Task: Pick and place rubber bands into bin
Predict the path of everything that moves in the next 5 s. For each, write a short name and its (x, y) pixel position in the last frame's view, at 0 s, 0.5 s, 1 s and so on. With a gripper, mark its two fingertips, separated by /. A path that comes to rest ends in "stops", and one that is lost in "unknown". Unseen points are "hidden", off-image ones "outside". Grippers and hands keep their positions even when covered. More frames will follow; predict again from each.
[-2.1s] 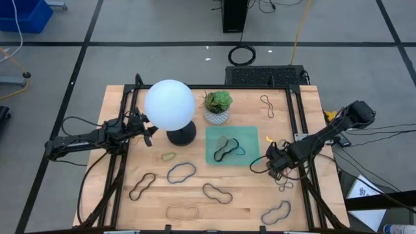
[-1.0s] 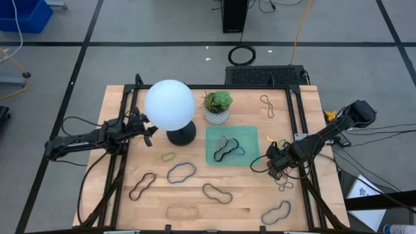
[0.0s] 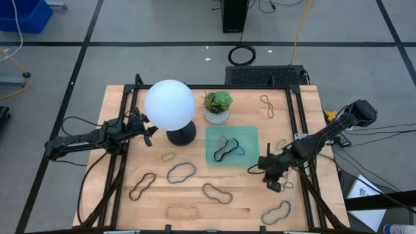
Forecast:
red rubber band: (265, 178) (232, 159) (232, 147) (236, 149) stops
robot's right gripper: (263, 182)/(263, 182) (233, 158)/(233, 158) (233, 145)/(233, 145) (235, 148)/(235, 148) (235, 149)/(235, 148) (236, 150)/(236, 148) (241, 151)/(242, 146) (268, 143)/(271, 139) (278, 145)/(281, 142) (275, 152)/(279, 149) (275, 153)/(278, 150)

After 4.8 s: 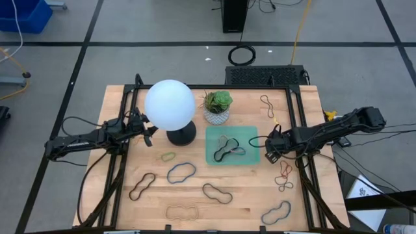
green rubber band: hidden hidden hidden hidden (248, 132) (242, 137) (235, 143) hidden hidden hidden hidden
robot's right gripper: (275, 152)/(278, 149) (275, 152)/(278, 150) (276, 151)/(276, 151) (264, 140)/(264, 140) (241, 121)/(241, 121) (234, 129)/(234, 129) (233, 142)/(233, 142) (237, 149)/(237, 149) (237, 149)/(237, 149) (236, 151)/(237, 147) (234, 144)/(236, 138)

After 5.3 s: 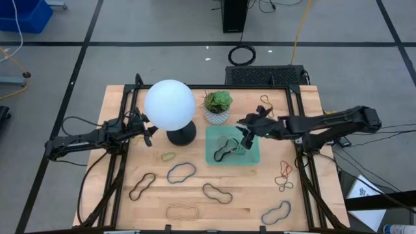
thin dark rubber band: (267, 106) (267, 106) (267, 106) (267, 106) (267, 106) (267, 106) (267, 106) (267, 107) (266, 108) (264, 110) (252, 109)
robot's right gripper: (237, 127)/(240, 121) (247, 107)/(251, 103) (258, 100)/(262, 98) (264, 106)/(268, 104) (269, 115)/(273, 113) (268, 117)/(272, 116) (270, 120)/(273, 119) (274, 126)/(274, 125) (269, 116)/(269, 116) (263, 108)/(263, 108) (252, 107)/(252, 107)

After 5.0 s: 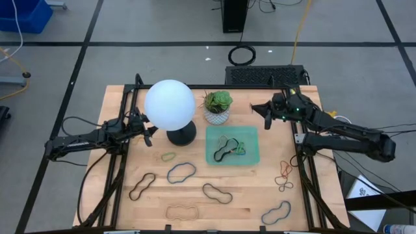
thin dark rubber band: (252, 109) (243, 120) (239, 148) (237, 149) stops
robot's right gripper: (252, 107)/(252, 107) (250, 114)/(250, 114) (240, 141)/(240, 141) (233, 147)/(233, 147) (235, 151)/(235, 151) (235, 151)/(235, 150) (234, 152)/(235, 148) (237, 147)/(237, 142) (262, 149)/(263, 145) (282, 159)/(285, 156) (283, 161)/(287, 158)

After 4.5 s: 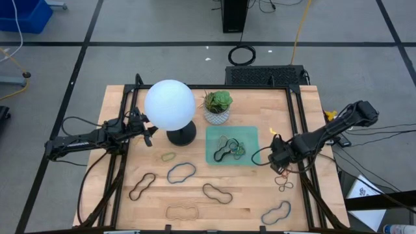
robot's right gripper: (282, 159)/(285, 156) (283, 161)/(287, 158) (287, 163)/(289, 159) (286, 162)/(287, 157) (284, 163)/(284, 159) (288, 162)/(288, 157) (287, 162)/(288, 158) (287, 160)/(287, 160) (283, 158)/(283, 158) (277, 156)/(277, 156) (276, 156)/(276, 156)

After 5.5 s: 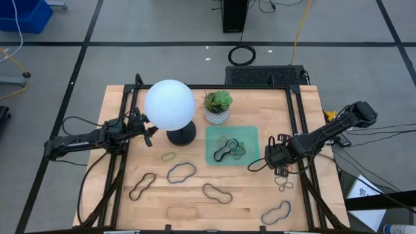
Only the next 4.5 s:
red rubber band: (285, 170) (285, 170) (285, 170) (285, 170) (285, 169) (267, 175) (250, 180) (239, 171) (233, 156) (229, 149)
robot's right gripper: (277, 160)/(278, 154) (280, 161)/(281, 154) (285, 162)/(286, 156) (288, 161)/(288, 159) (288, 161)/(288, 161) (273, 169)/(273, 169) (254, 175)/(254, 175) (242, 173)/(242, 173) (232, 138)/(232, 138) (231, 140)/(231, 140)

